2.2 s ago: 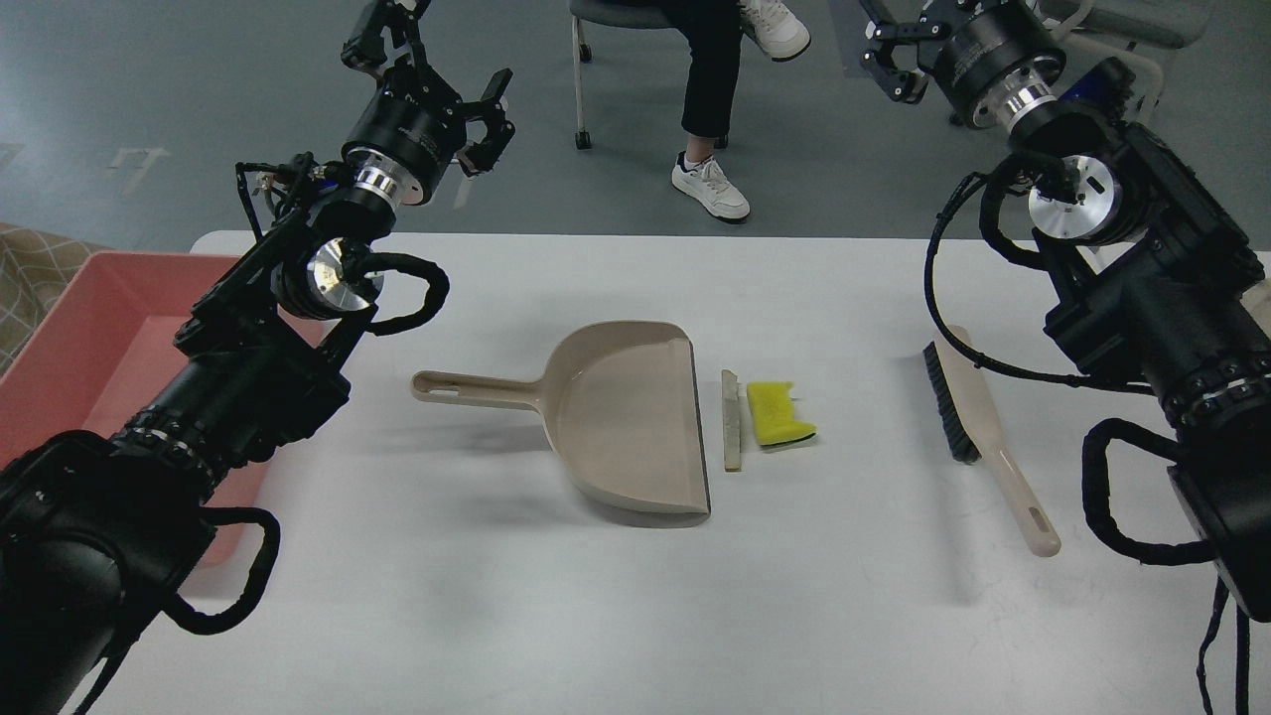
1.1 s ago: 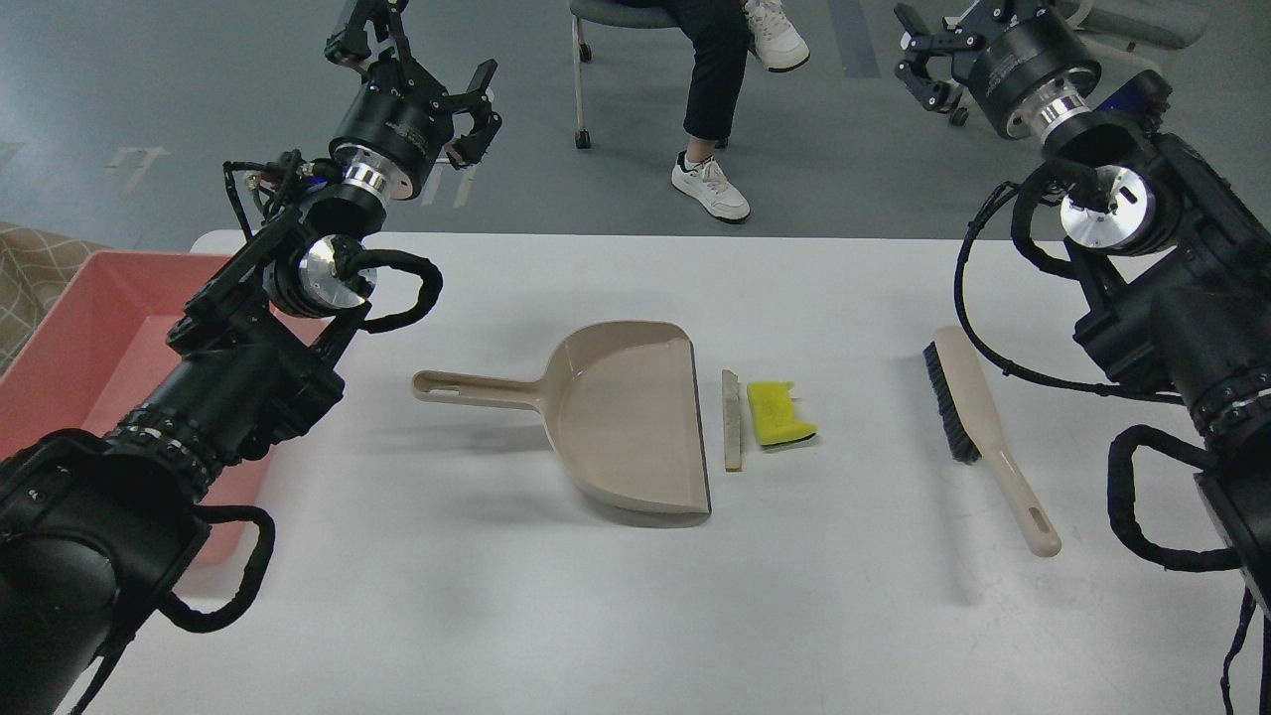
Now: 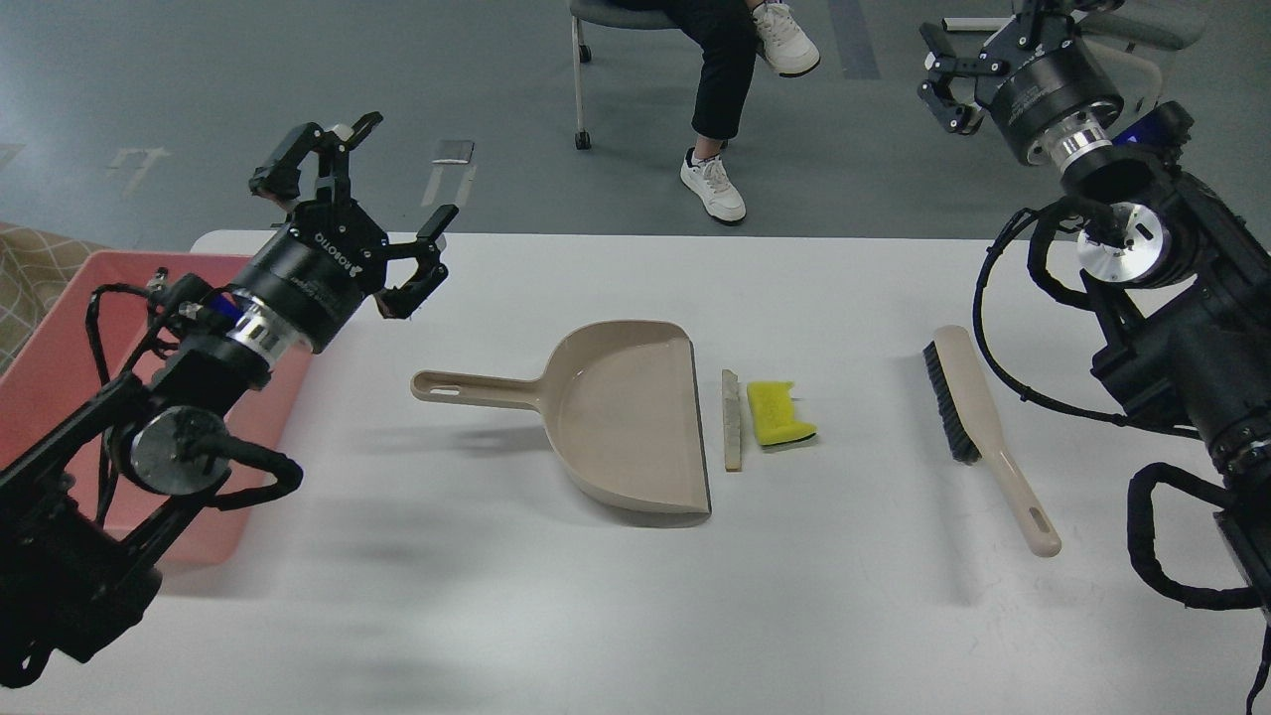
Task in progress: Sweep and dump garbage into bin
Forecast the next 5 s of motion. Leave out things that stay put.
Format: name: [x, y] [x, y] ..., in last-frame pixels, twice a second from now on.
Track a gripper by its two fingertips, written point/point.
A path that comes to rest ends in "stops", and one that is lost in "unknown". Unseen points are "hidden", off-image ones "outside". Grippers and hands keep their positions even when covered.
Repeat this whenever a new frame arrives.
robot's left gripper: [361, 134]/[434, 216] [330, 293]/[404, 365] [378, 328]/[407, 388] [446, 382]/[457, 437] [466, 386]/[469, 443] [481, 364]/[486, 411] [471, 354]/[476, 401] [483, 347]/[487, 389] [480, 345]/[484, 385] [480, 348]/[483, 377] [482, 352]/[484, 373]
robot's right gripper: outside/[933, 20] outside/[936, 25] outside/[954, 22] outside/[952, 43] stops

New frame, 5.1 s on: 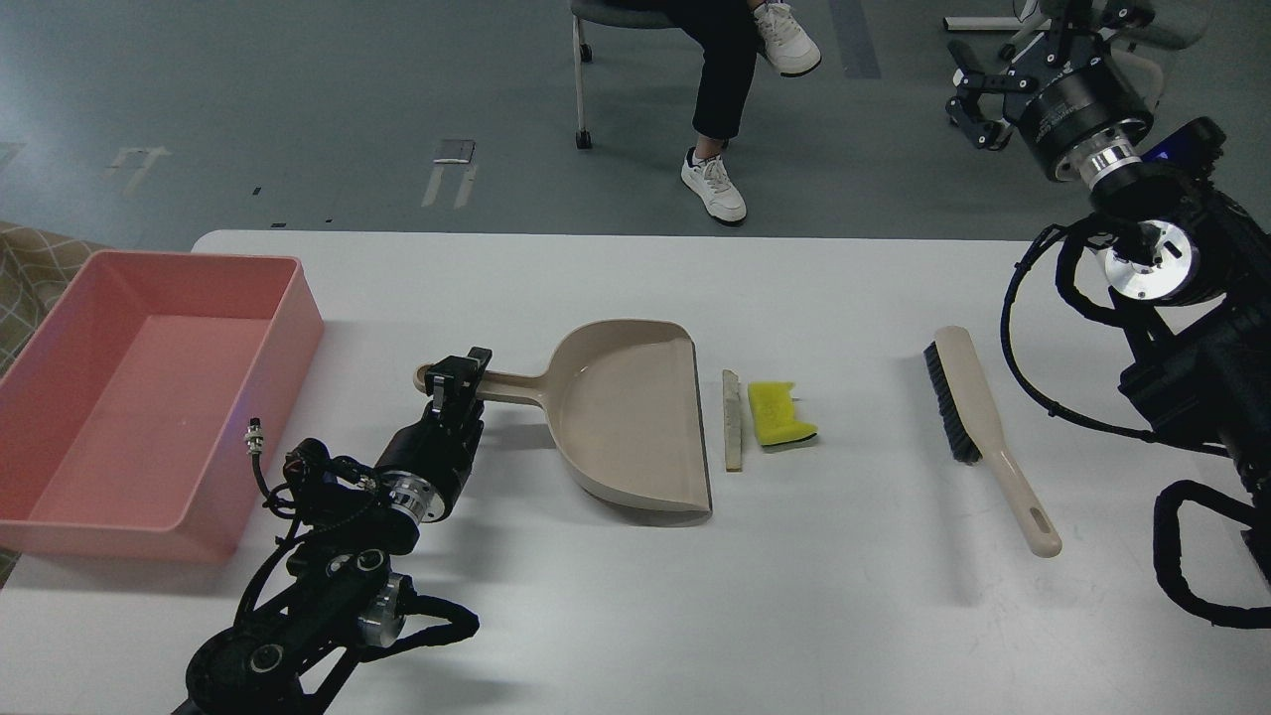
beige dustpan: [602, 409] [606, 389] [609, 375] [602, 376] [600, 386] [607, 392] [607, 398] [610, 400] [620, 399] stops
robot's left gripper: [482, 353]/[484, 374] [482, 353]/[484, 371] [483, 355]/[484, 365] [467, 301]/[466, 310] [490, 318]/[487, 325] [503, 330]/[501, 336] [499, 332]/[496, 338] [498, 342]/[496, 346] [505, 340]/[504, 344] stops
robot's right gripper: outside/[961, 38] outside/[967, 37] outside/[969, 37] outside/[1001, 36] outside/[1076, 79] [1143, 22]/[1138, 106] [1027, 185]/[1079, 216] [1072, 288]/[1133, 310] [1038, 396]/[1097, 407] [1031, 441]/[1082, 448] [981, 464]/[1038, 472]

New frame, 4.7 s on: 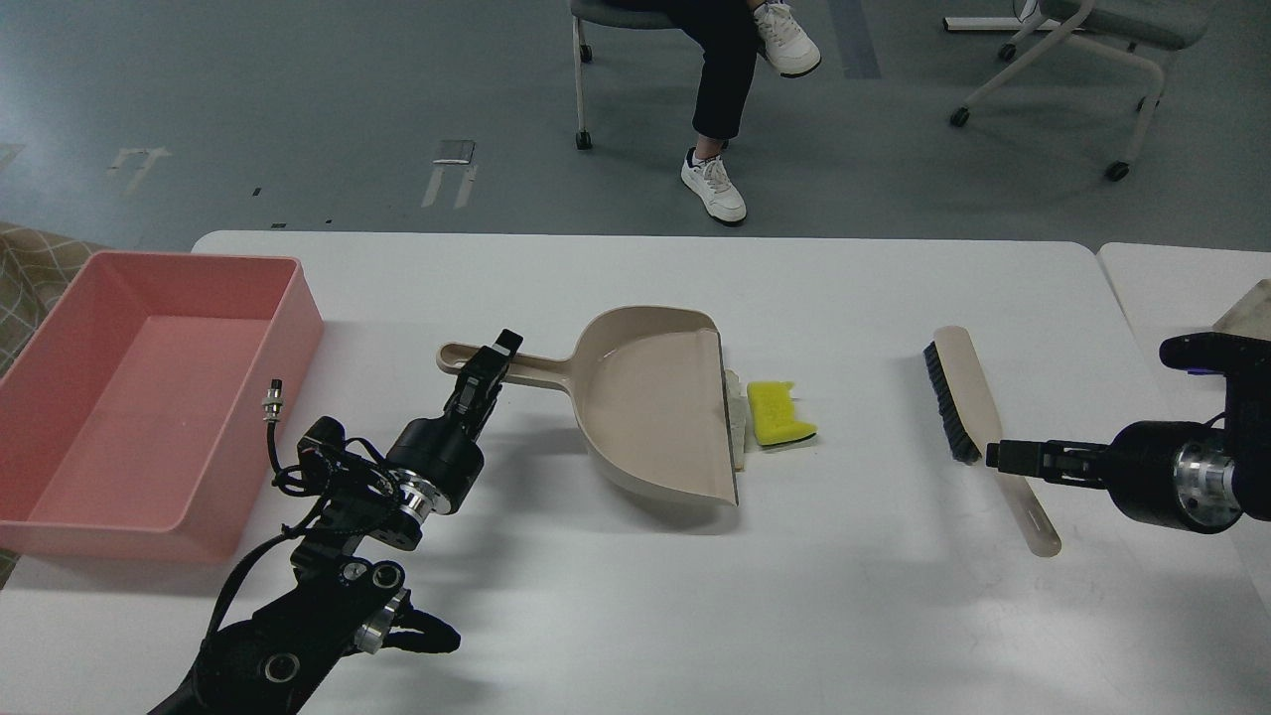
beige hand brush with black bristles: [983, 431] [983, 431] [984, 431] [997, 433] [985, 413] [937, 423] [883, 431] [831, 435] [770, 433] [720, 414] [890, 391]
yellow sponge piece: [778, 415] [778, 415] [778, 415] [778, 415] [778, 415] [778, 415] [778, 415] [764, 413] [710, 407] [653, 409] [657, 397]
triangular bread slice: [735, 421] [735, 421] [735, 421] [737, 421] [737, 421] [733, 421] [733, 421] [730, 421] [671, 417] [621, 429] [621, 427]
robot's right gripper: [989, 458]/[1046, 466] [984, 473]/[1041, 481] [984, 490]/[1027, 498] [1007, 504]/[1019, 507] [1006, 481]/[1006, 481] [957, 496]/[957, 496] [901, 502]/[901, 502] [851, 507]/[851, 507] [793, 507]/[793, 507] [738, 485]/[738, 485] [892, 400]/[893, 401]

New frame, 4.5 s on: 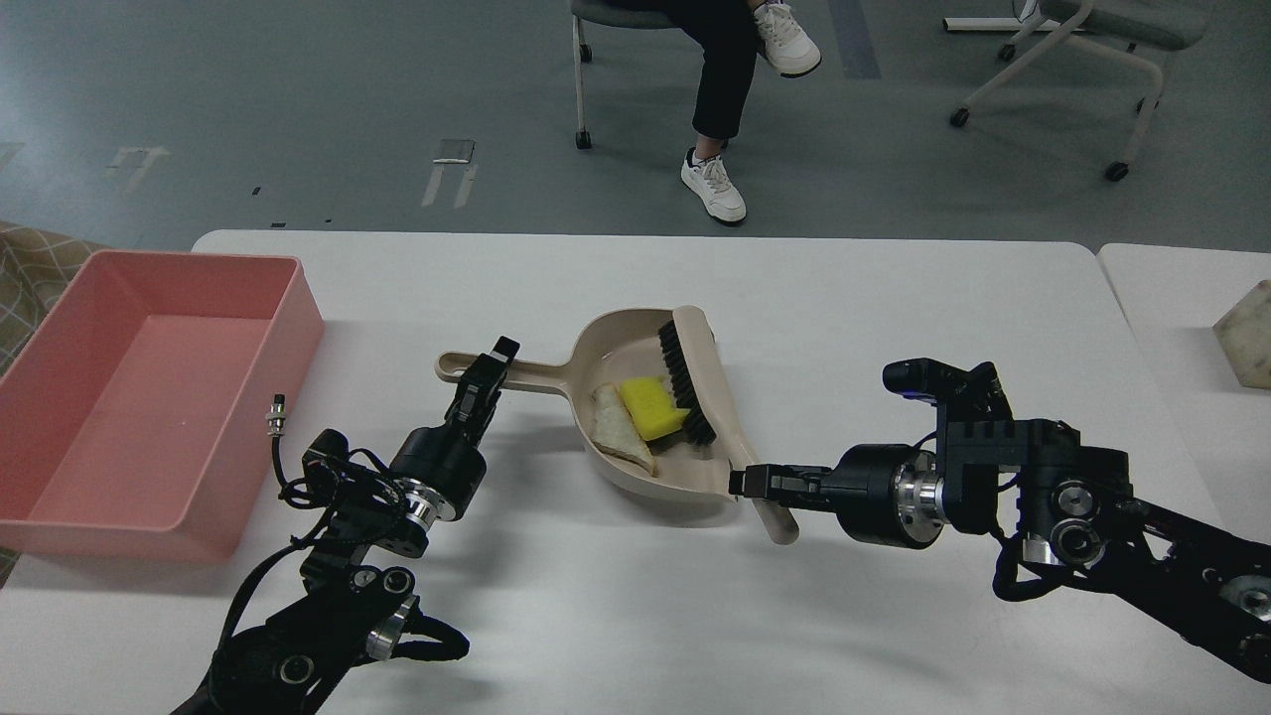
beige dustpan: [624, 399] [624, 397] [624, 393] [624, 383] [624, 381] [626, 374] [626, 356] [624, 338] [582, 313] [539, 288] [472, 253]
beige hand brush with black bristles: [719, 413] [895, 390] [1044, 384] [1084, 452] [1073, 467] [1061, 469] stops
yellow sponge piece: [651, 409] [657, 397] [661, 385] [661, 373] [661, 371] [661, 366] [659, 348] [658, 329] [622, 305] [583, 283] [526, 257]
triangular bread slice: [620, 429] [621, 427] [622, 423] [624, 413] [624, 411] [624, 406] [625, 390] [622, 374] [582, 351] [539, 326] [473, 297]
robot's left gripper: [508, 348]/[507, 352] [507, 346]/[506, 350] [506, 345]/[506, 349] [504, 339]/[504, 343] [504, 338]/[504, 341] [506, 333]/[505, 337] [502, 317]/[501, 321] [499, 298]/[498, 302] [453, 272]/[453, 276] [401, 243]/[401, 247] [301, 167]/[303, 172]
robot's right gripper: [738, 483]/[738, 483] [898, 401]/[899, 401] [1061, 466]/[1064, 467] [1095, 524]/[1103, 526] [1061, 523]/[1136, 543] [1060, 473]/[1147, 495] [1048, 264]/[1104, 315] [1028, 213]/[1026, 292] [1067, 168]/[1000, 249] [1060, 130]/[977, 204] [1039, 139]/[960, 213]

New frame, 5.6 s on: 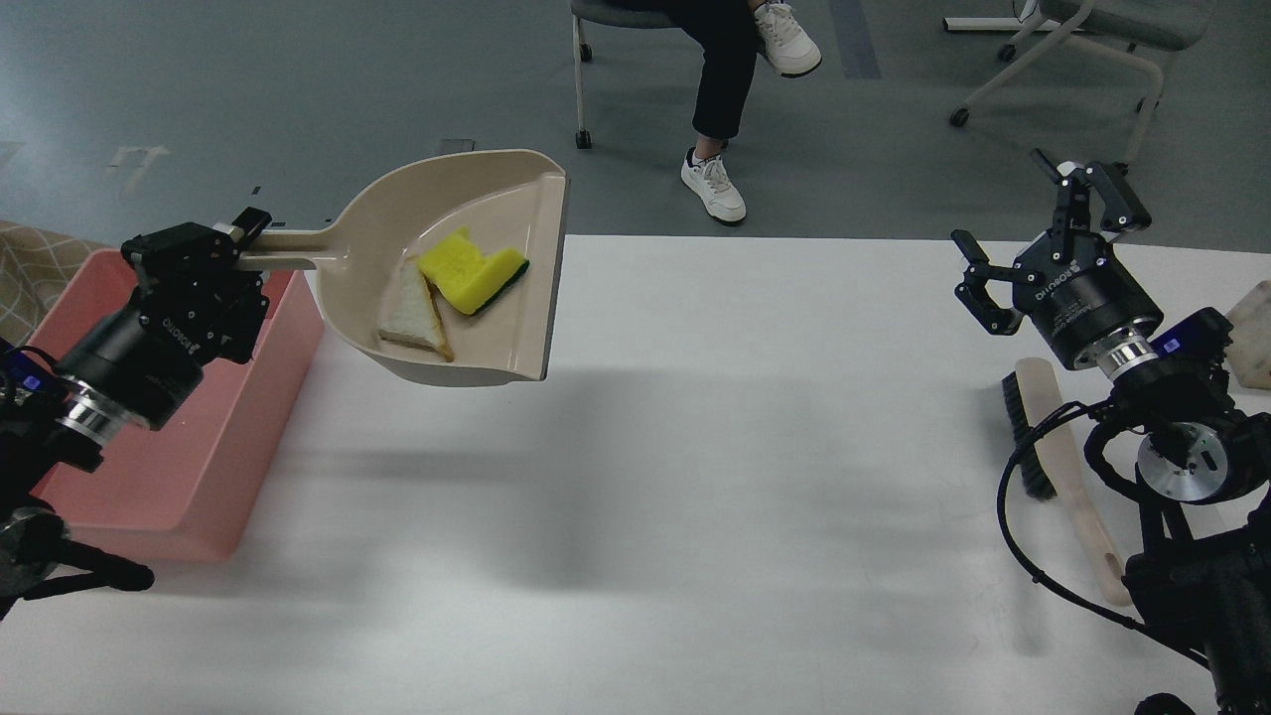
beige dustpan: [413, 264] [215, 240] [96, 232] [24, 260] [7, 308] [5, 334] [0, 332] [4, 328] [23, 318] [29, 171] [268, 268]
yellow sponge piece: [473, 272] [273, 256] [148, 242] [62, 268] [52, 315] [52, 343] [73, 344] [151, 359] [189, 440] [201, 435] [201, 436]
triangular bread slice: [413, 312] [221, 294] [102, 280] [20, 312] [10, 358] [9, 384] [8, 383] [55, 375] [211, 418] [179, 453] [179, 454]
robot's left gripper: [268, 222]/[273, 228] [62, 220]/[68, 227] outside outside outside outside outside outside outside outside [85, 160]/[88, 165]
robot's right gripper: [1041, 153]/[964, 226] [1039, 163]/[962, 235] [1025, 156]/[951, 230] [1024, 165]/[950, 238] [1024, 164]/[950, 237] [1025, 162]/[951, 236] [1026, 158]/[950, 232] [1031, 144]/[953, 219] [1032, 144]/[954, 219] [1042, 145]/[964, 221] [1084, 158]/[1007, 234]

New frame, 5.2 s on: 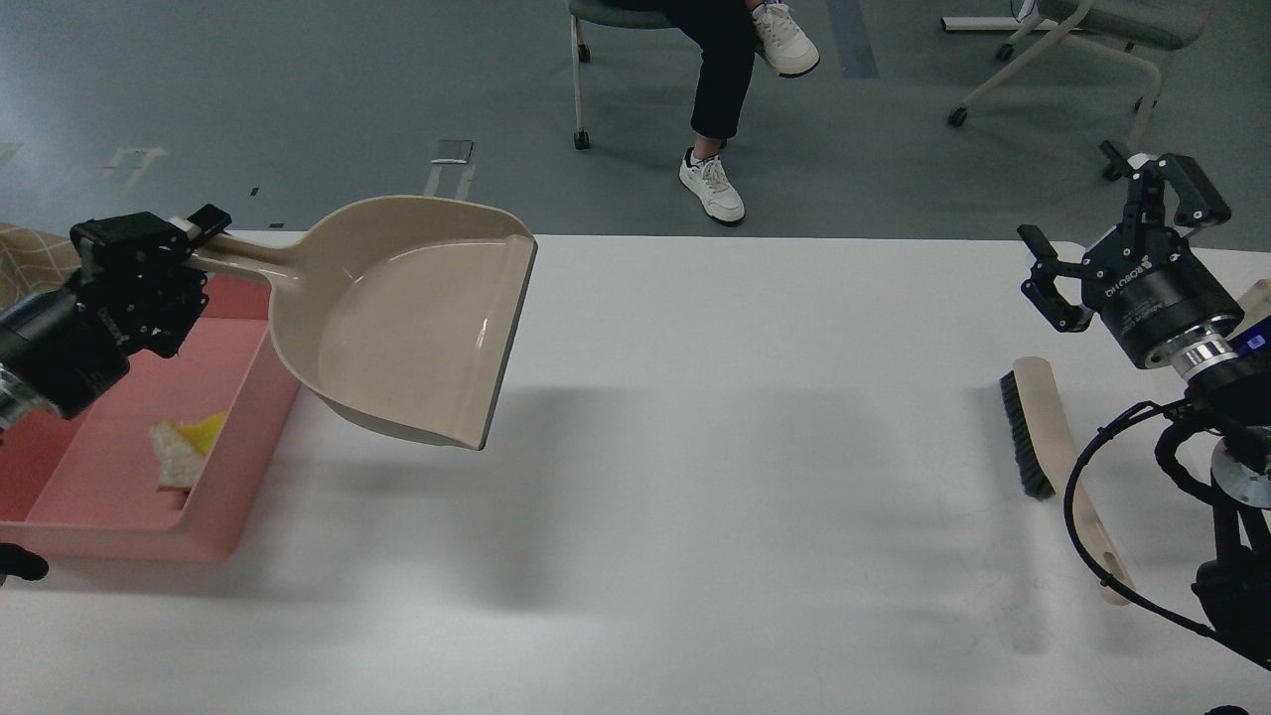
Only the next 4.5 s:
beige dustpan: [371, 310] [461, 349] [525, 378] [560, 393] [573, 408] [578, 396] [584, 411] [590, 427] stops
robot's left gripper: [215, 220]/[217, 225] [315, 272]/[316, 277] [392, 302]/[392, 307] [441, 337]/[440, 341] [454, 359]/[453, 370] [457, 346]/[456, 363] [485, 343]/[481, 369] [464, 347]/[456, 382] [420, 316]/[410, 354] [364, 280]/[355, 320]
robot's right gripper: [1110, 146]/[1028, 223] [1079, 36]/[985, 118] outside/[1031, 48] outside/[1036, 69] [1145, 15]/[1036, 86] [1145, 17]/[1035, 88] [1142, 26]/[1034, 96] [1137, 32]/[1031, 101] [1125, 38]/[1020, 108] [1123, 51]/[1019, 119]

